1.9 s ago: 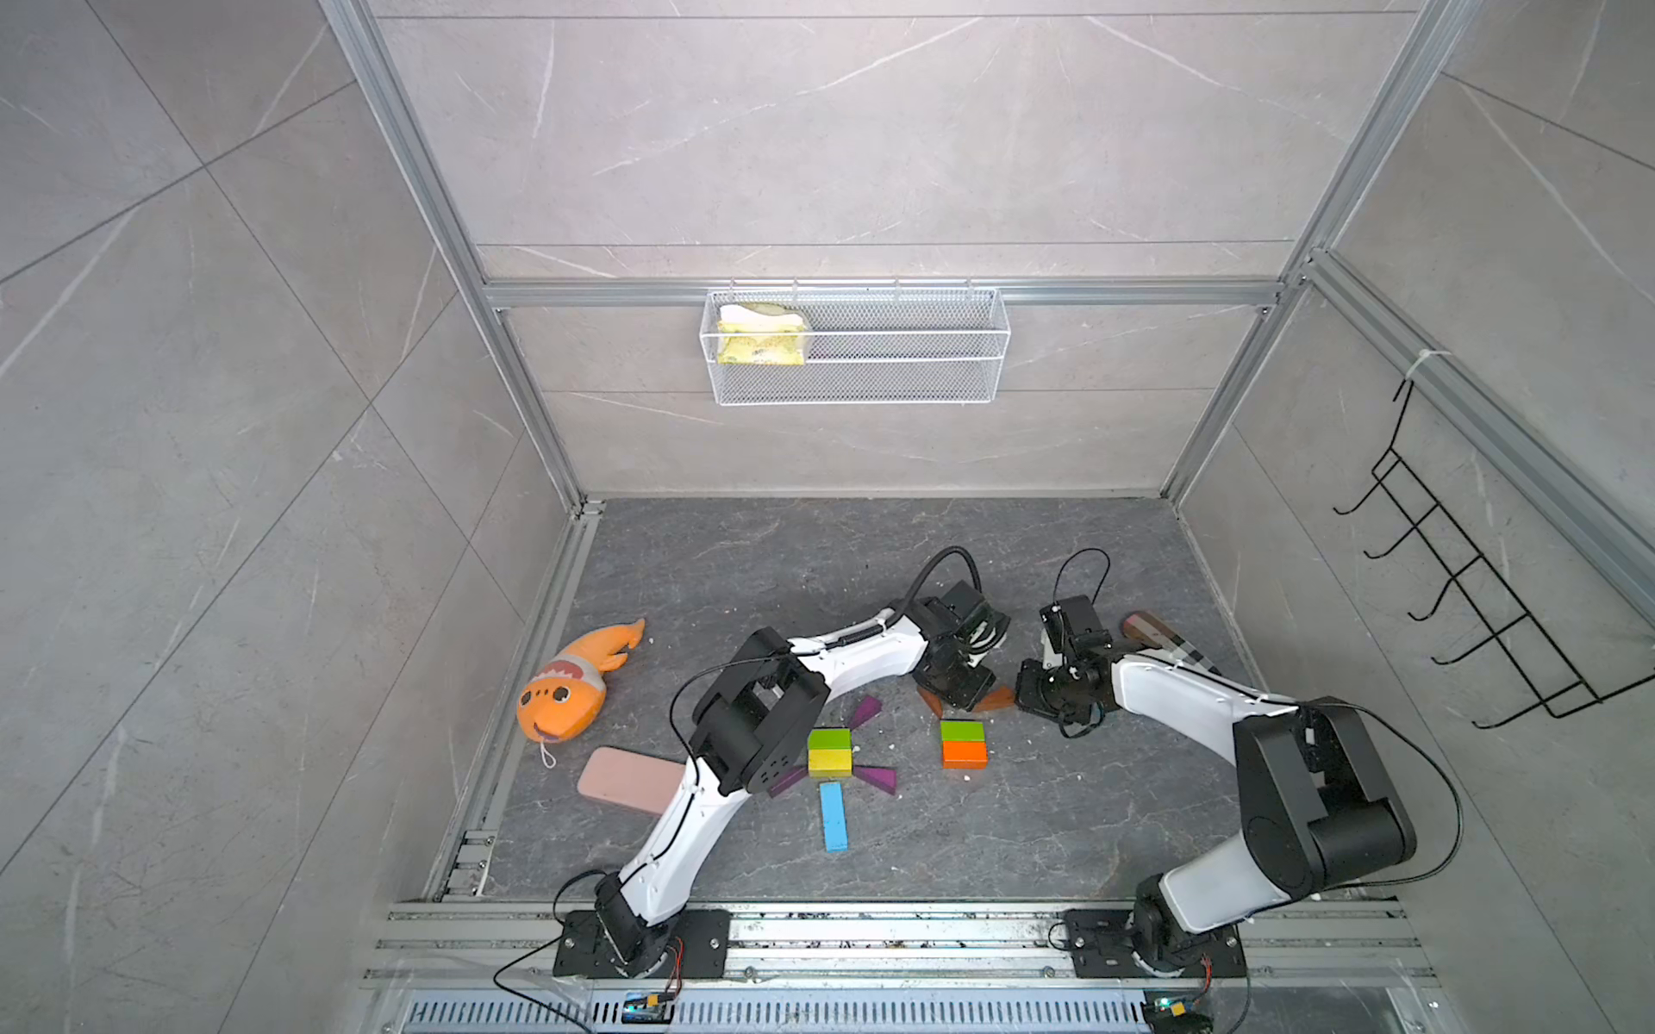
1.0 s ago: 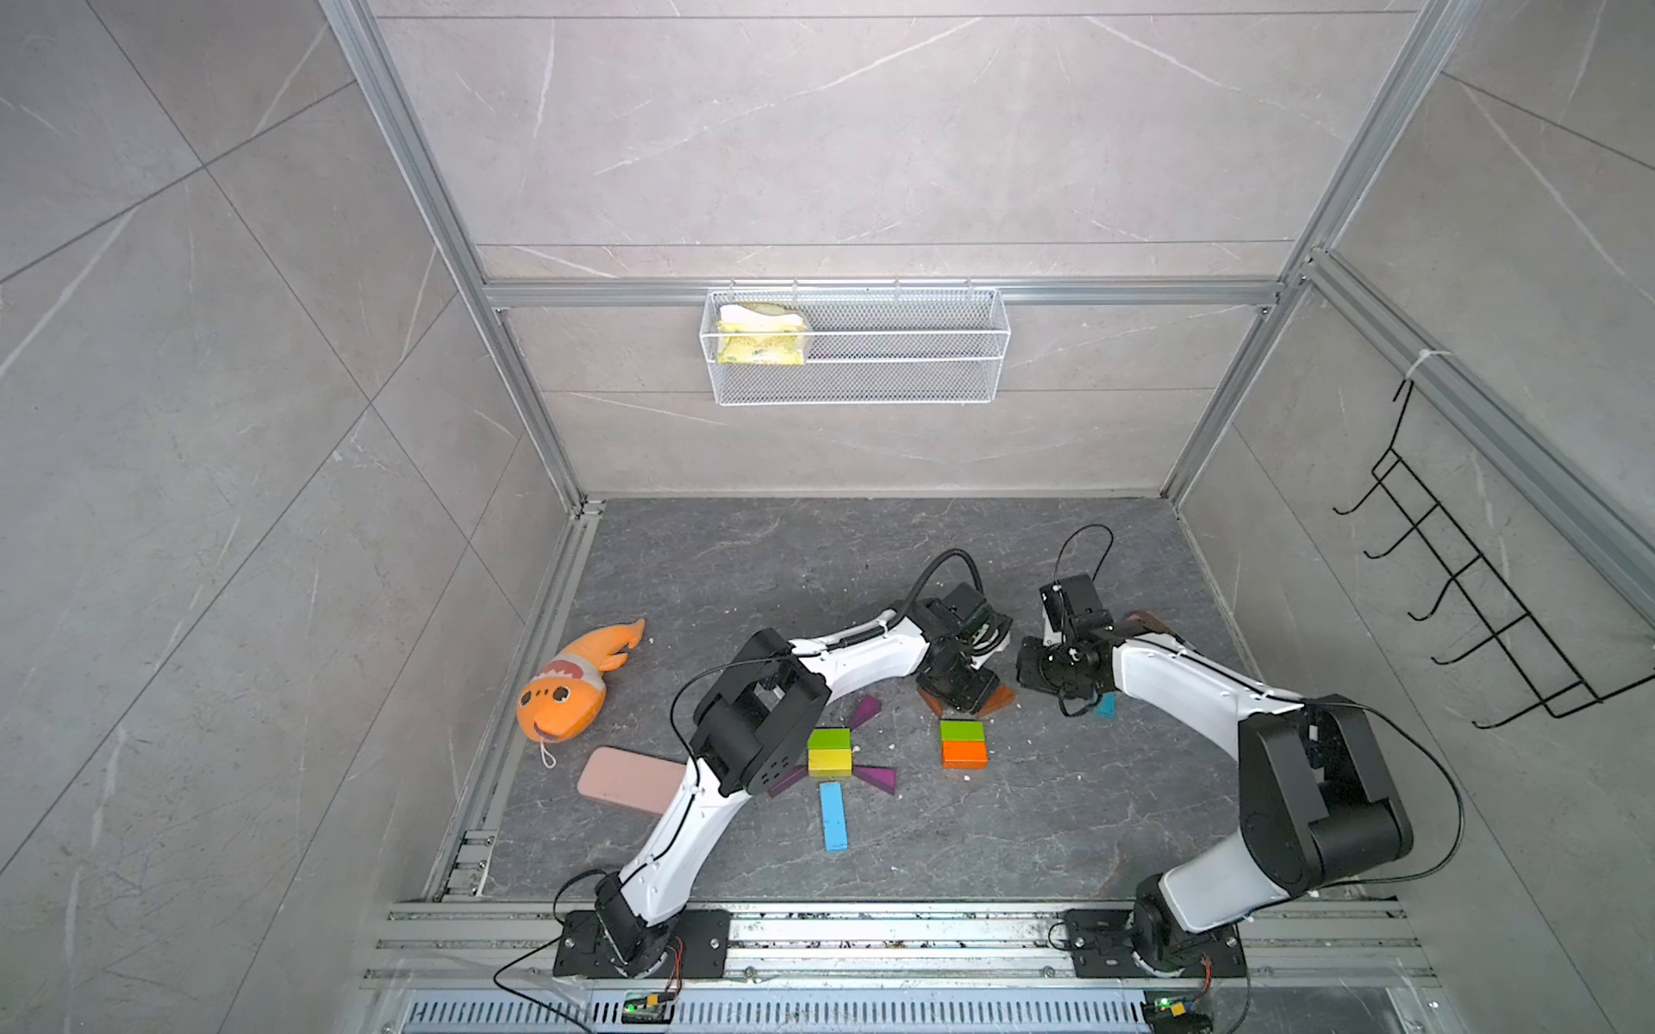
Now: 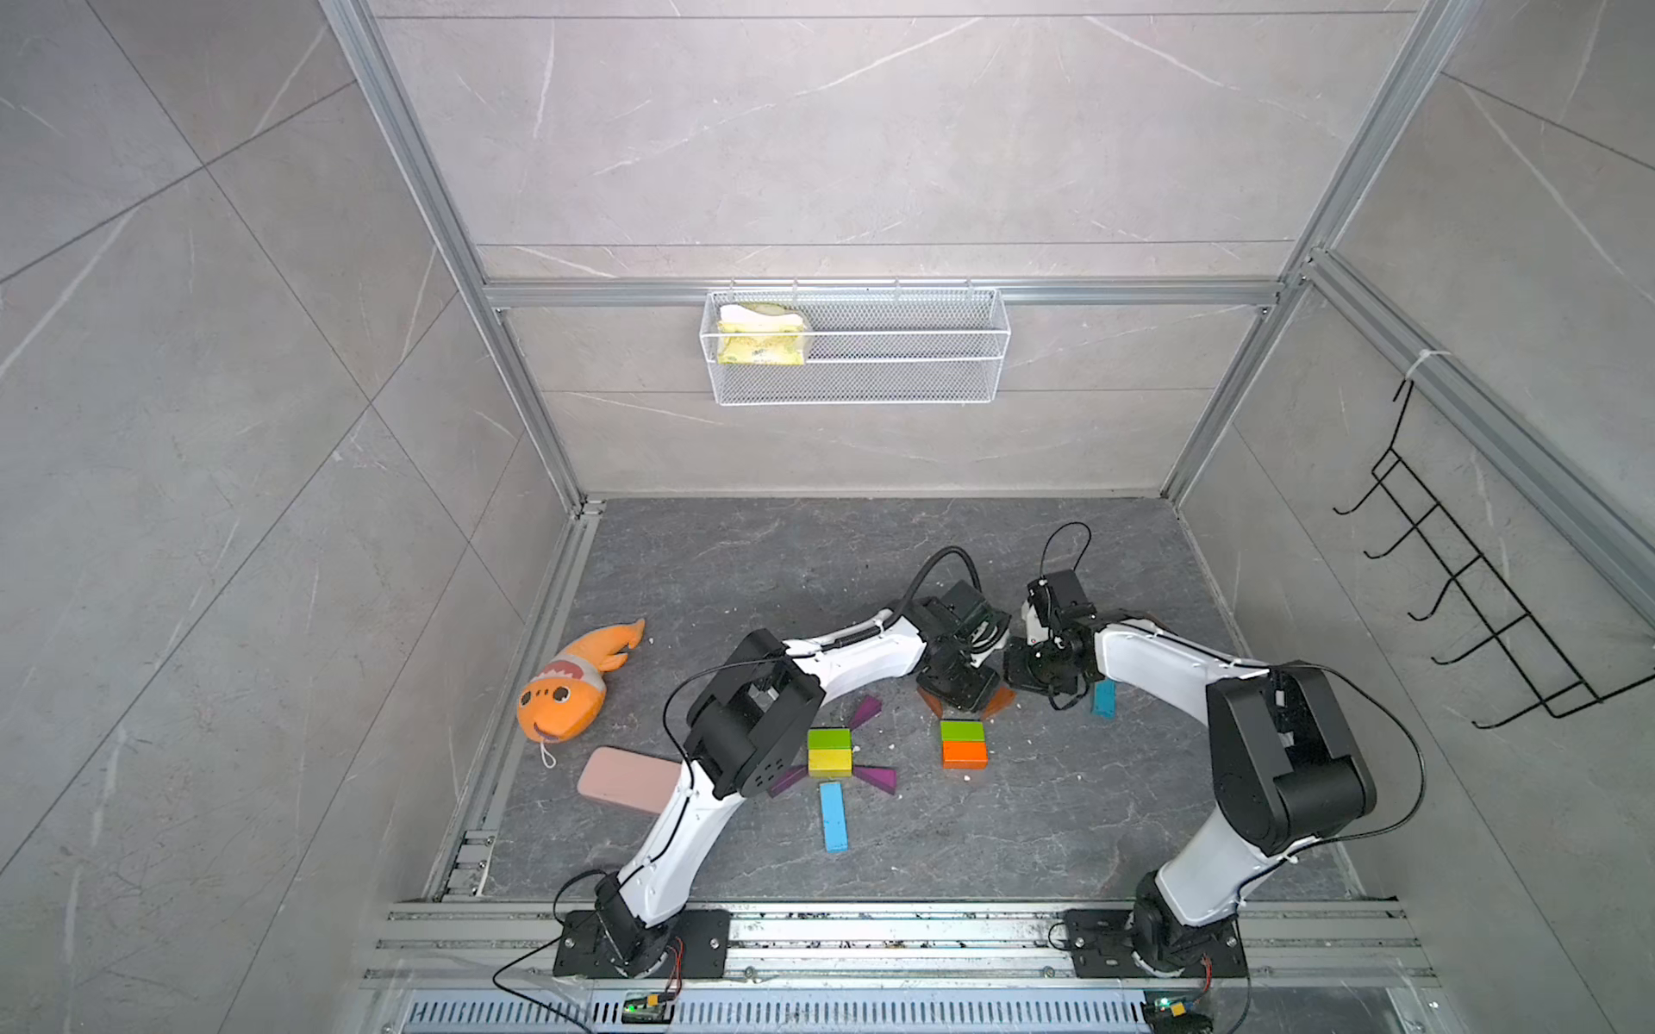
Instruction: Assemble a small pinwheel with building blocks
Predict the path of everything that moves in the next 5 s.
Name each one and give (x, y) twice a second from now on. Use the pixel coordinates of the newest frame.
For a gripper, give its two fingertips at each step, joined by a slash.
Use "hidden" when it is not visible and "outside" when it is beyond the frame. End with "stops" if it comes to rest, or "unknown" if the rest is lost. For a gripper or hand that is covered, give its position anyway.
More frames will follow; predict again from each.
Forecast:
robot's left gripper: (982, 706)/(984, 707) (946, 673)/(947, 674) (917, 649)/(950, 664) (930, 609)/(958, 616) (929, 630)/(955, 635) (933, 618)/(965, 623) (933, 624)/(948, 626) (919, 637)/(934, 641) (902, 683)/(917, 693) (909, 729)/(921, 742) (908, 748)/(919, 761)
robot's right gripper: (1005, 677)/(1020, 680) (1000, 683)/(1014, 686) (1004, 678)/(1021, 681) (1007, 665)/(1043, 668) (997, 704)/(1040, 702) (991, 710)/(1033, 708) (988, 713)/(1031, 712) (992, 714)/(1034, 719) stops

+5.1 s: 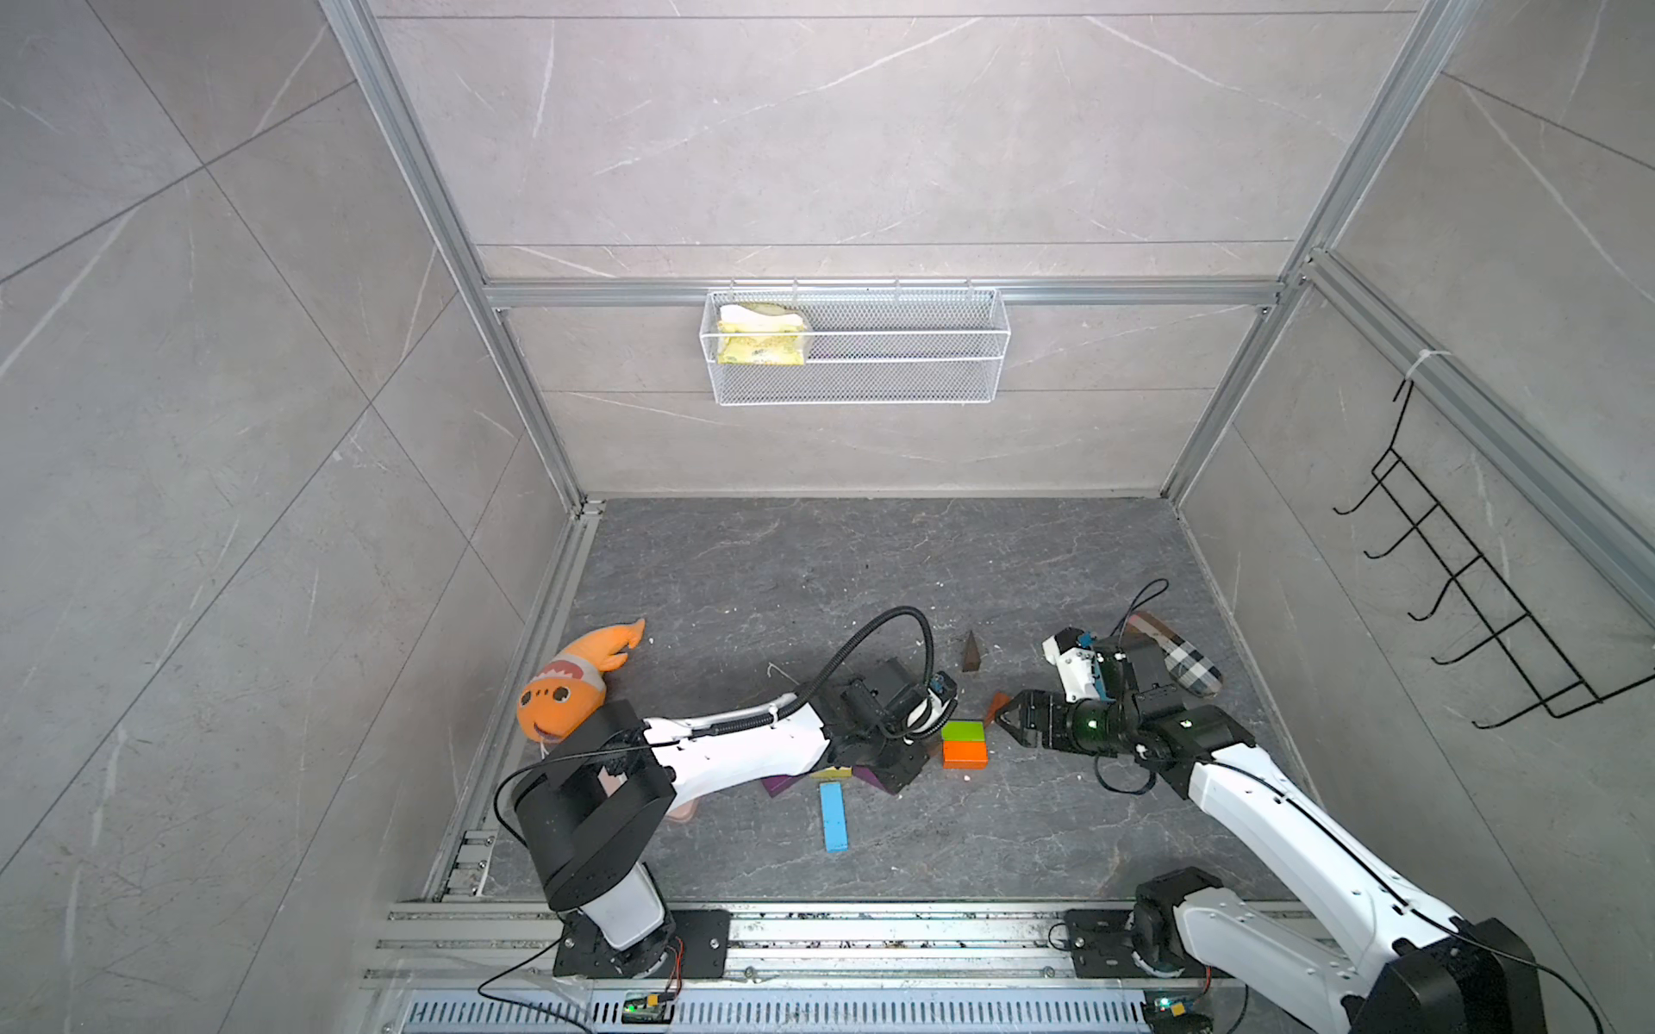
robot's left gripper: (908, 751)/(919, 764) (907, 759)/(917, 772) (905, 761)/(916, 774) (905, 764)/(916, 777) (903, 759)/(920, 780) (913, 741)/(932, 768) (925, 731)/(936, 745) (919, 735)/(930, 750) (917, 731)/(929, 747) (872, 654)/(924, 705) (854, 662)/(903, 709)
robot's right gripper: (996, 717)/(1039, 723) (995, 718)/(1038, 724) (995, 720)/(1038, 726) (995, 725)/(1039, 731) (995, 726)/(1039, 732) (999, 713)/(1043, 719) (1000, 716)/(1044, 722) (1000, 717)/(1044, 722) (1002, 716)/(1048, 722) (971, 676)/(1012, 679) (960, 651)/(999, 653)

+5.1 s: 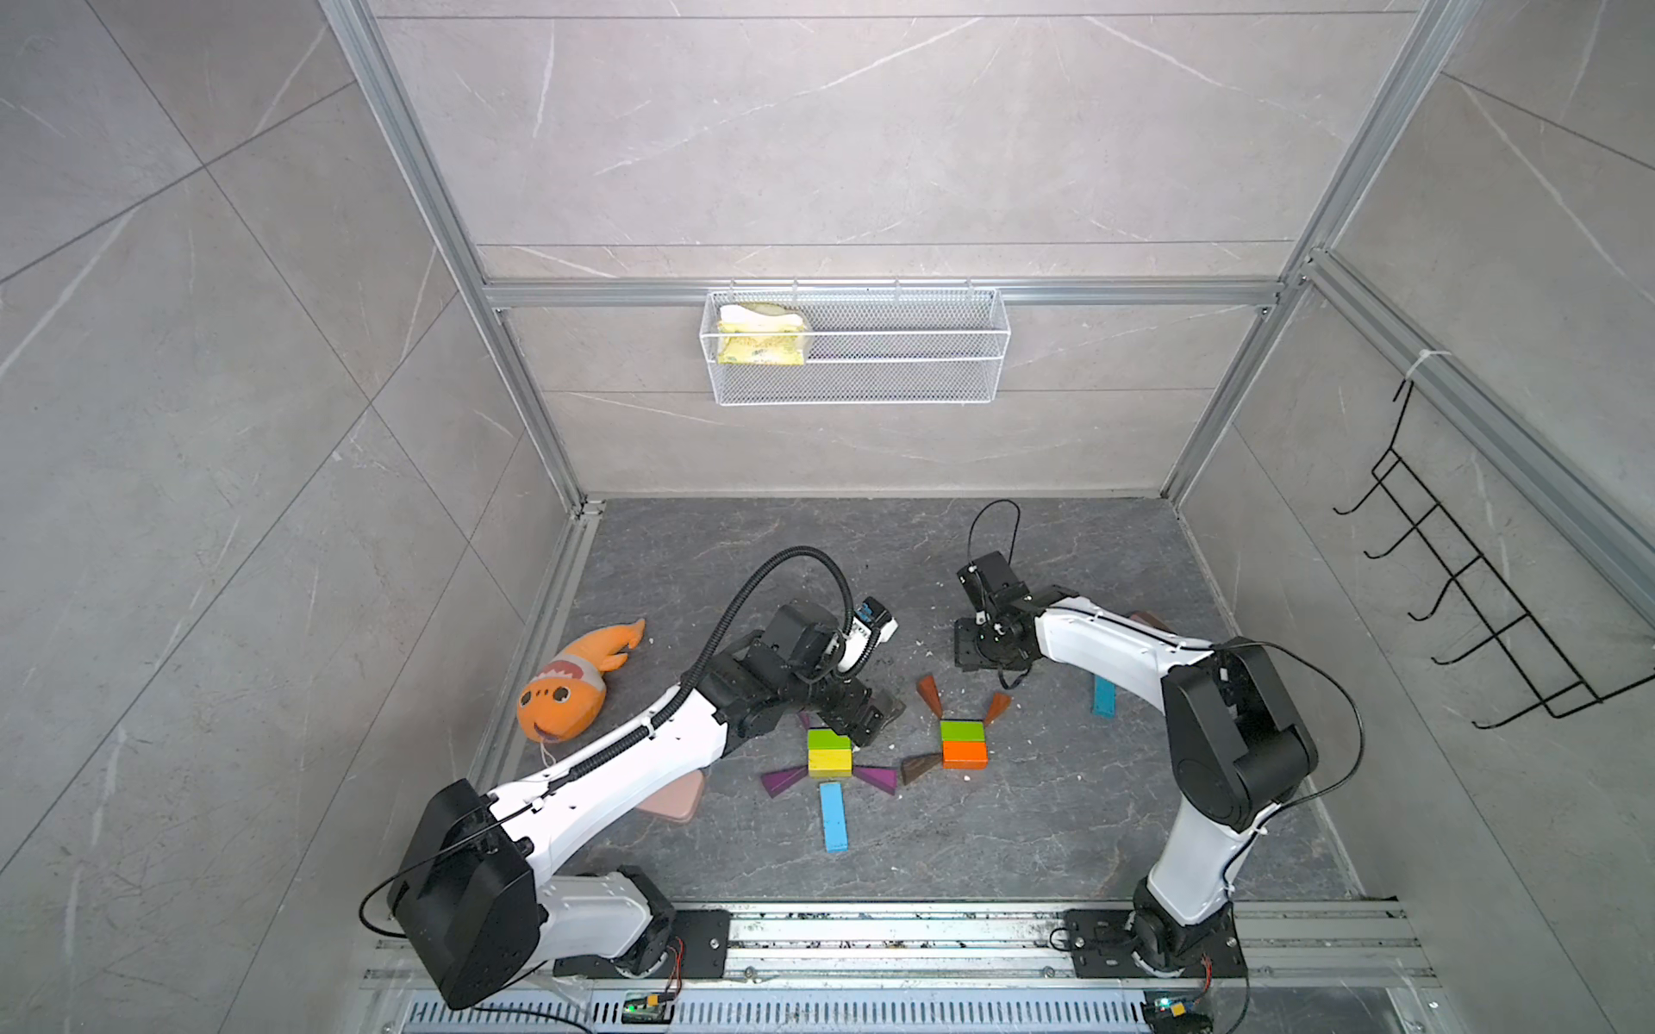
robot's left gripper: (852, 664)/(901, 710) (854, 667)/(902, 713) (856, 668)/(903, 714) (848, 668)/(896, 714) (840, 714)/(887, 753) (847, 702)/(895, 740) stops
robot's right gripper: (960, 652)/(996, 653) (961, 654)/(979, 656) (964, 657)/(977, 658) (970, 647)/(984, 644) (1008, 656)/(1020, 647) (1047, 729)/(1058, 717) (1036, 761)/(1044, 749) (1028, 778)/(1035, 764) stops

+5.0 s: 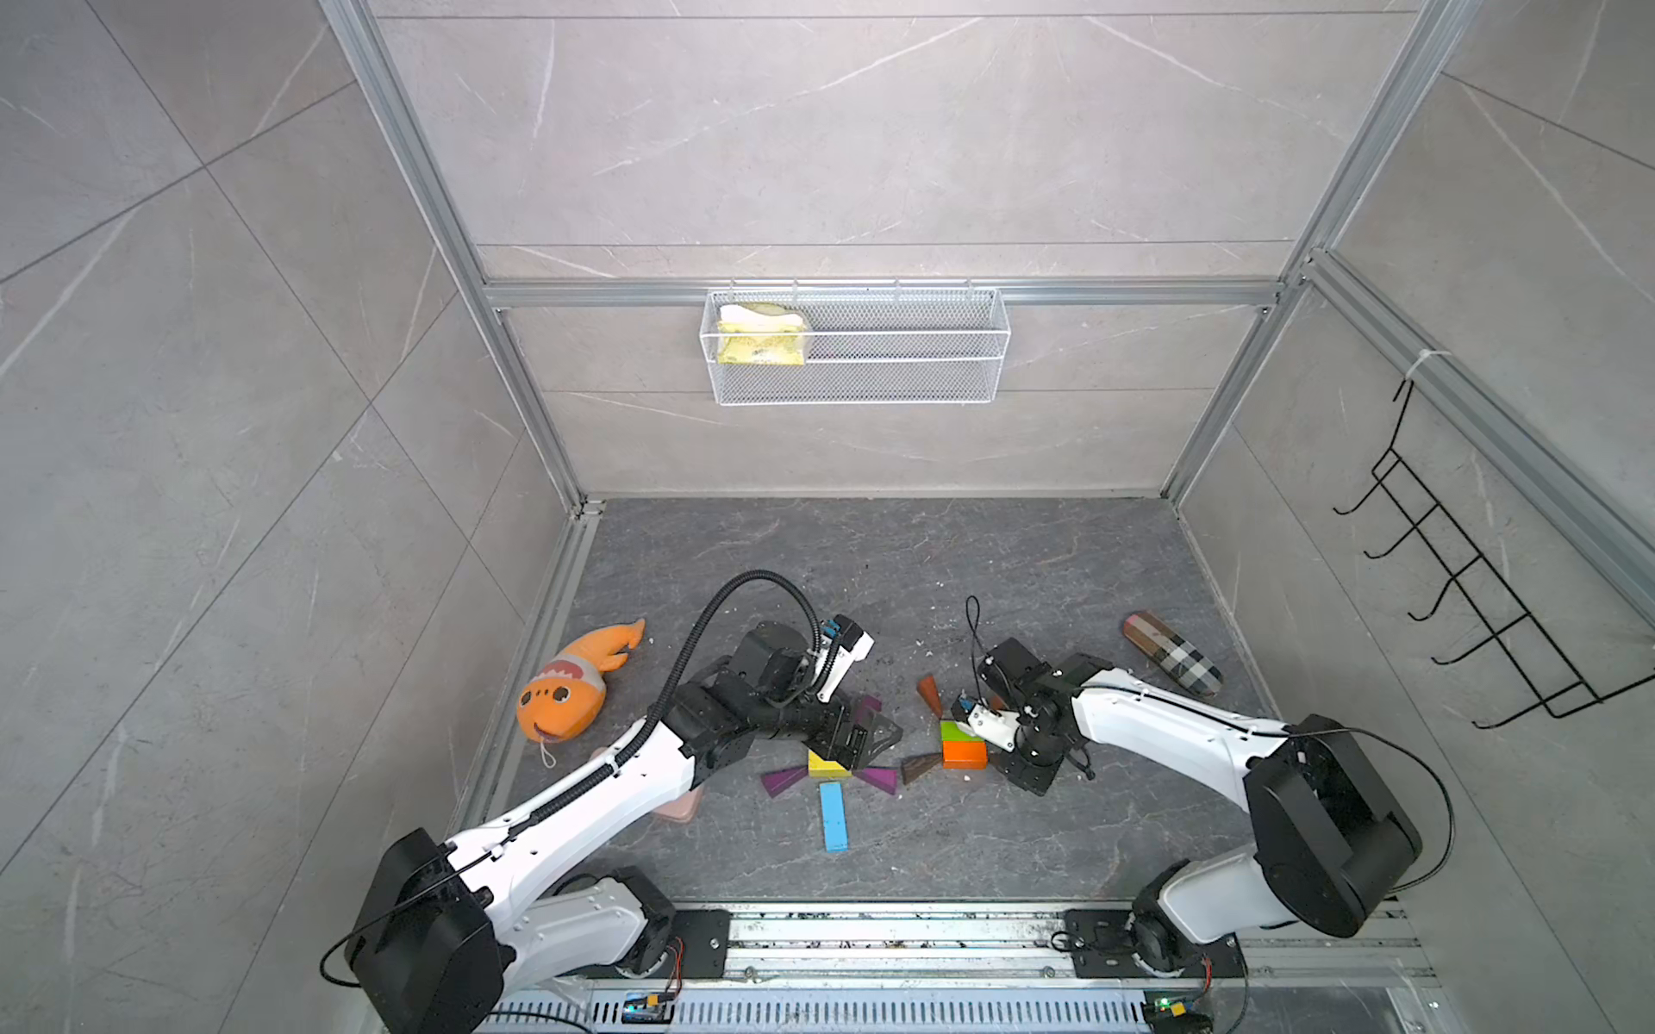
teal rectangular block: hidden hidden hidden (1104, 693) (1103, 690) (1090, 692) (1036, 728) (1007, 810) (979, 824) (972, 818) (966, 814)
robot's left gripper: (850, 702)/(898, 734) (850, 702)/(898, 734) (853, 703)/(901, 736) (863, 698)/(911, 734) (866, 699)/(916, 732) (872, 687)/(922, 720) (852, 721)/(900, 730) (822, 732)/(871, 736) (772, 728)/(828, 733) stops
robot's right gripper: (1018, 781)/(1026, 766) (1017, 784)/(1034, 751) (1063, 692)/(1096, 678) (1087, 696)/(1126, 702) (1095, 687)/(1112, 691) (1091, 674)/(1109, 678) (1027, 730)/(1046, 729) (988, 815)/(1007, 810) (967, 824)/(987, 822) (952, 817)/(972, 814) (956, 814)/(976, 813)

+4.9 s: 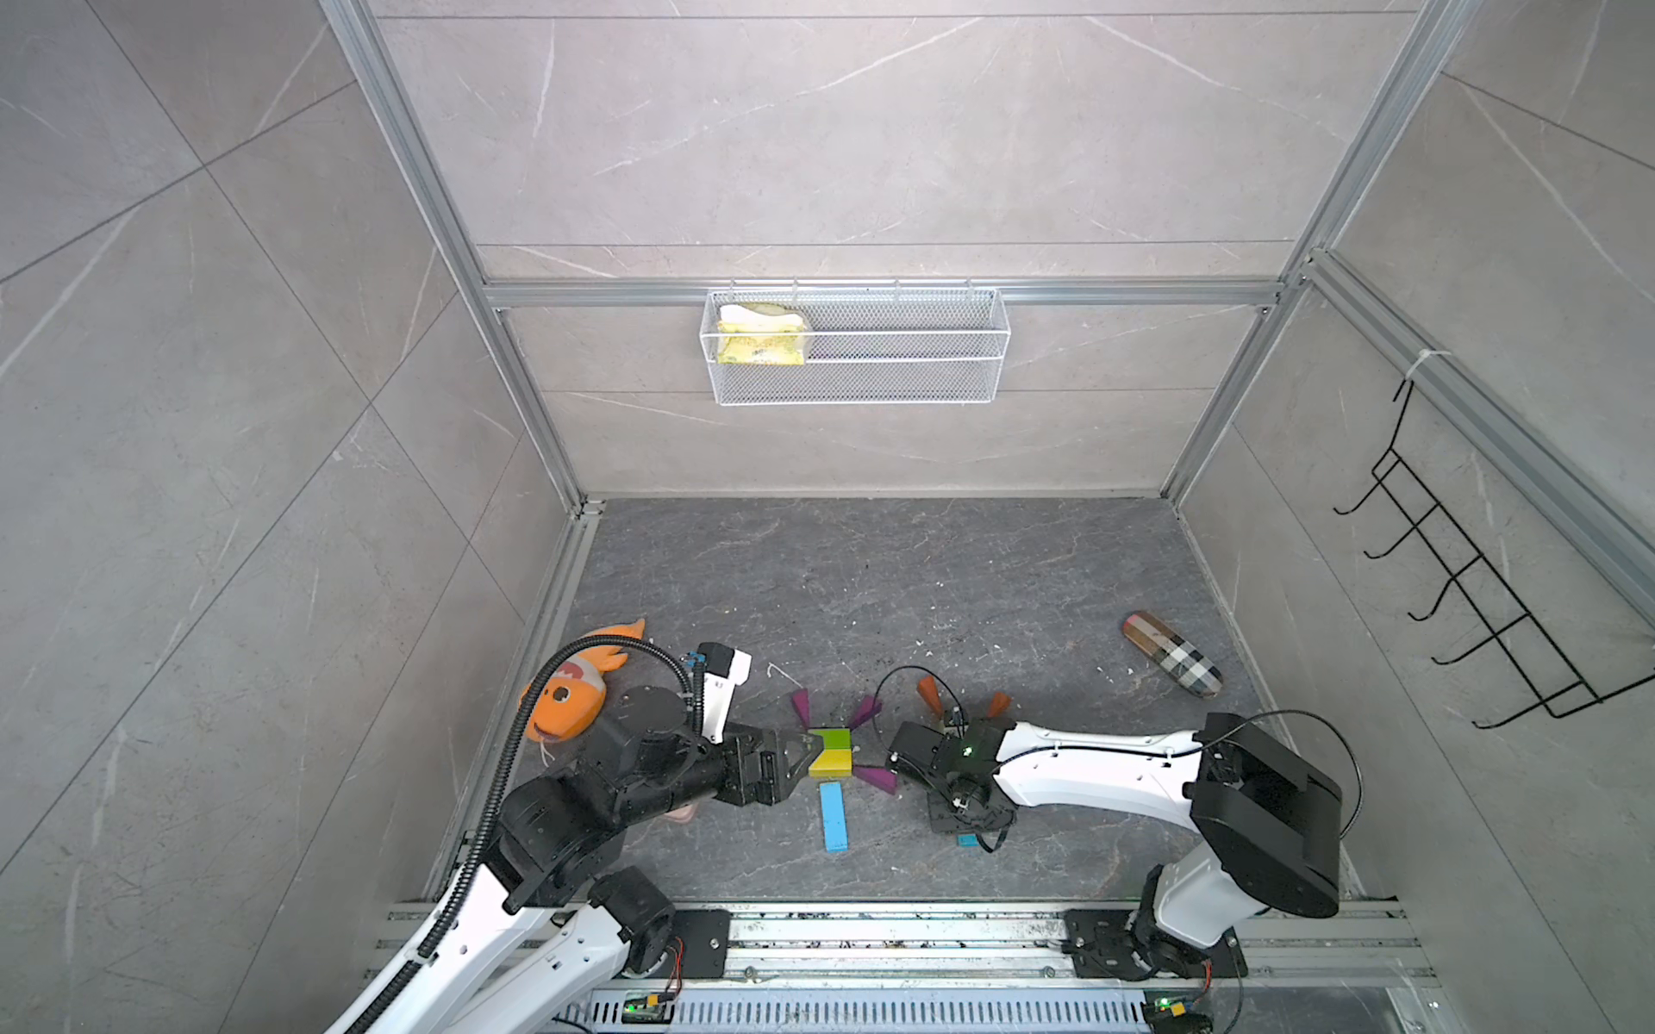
robot's left gripper: (765, 734)/(821, 742) (774, 736)/(829, 744) (775, 738)/(830, 747) (776, 737)/(831, 747) (772, 732)/(828, 745) (776, 704)/(837, 718) (659, 639)/(734, 641) (619, 689)/(684, 681) (629, 649)/(693, 644) stops
robot's right gripper: (956, 814)/(976, 812) (955, 814)/(975, 813) (950, 811)/(983, 811) (950, 806)/(982, 806) (961, 803)/(1000, 802) (973, 726)/(1014, 726) (1046, 619)/(1115, 634) (1040, 659)/(1103, 658) (1033, 638)/(1093, 633) (1060, 655)/(1123, 659) (1036, 629)/(1099, 626)

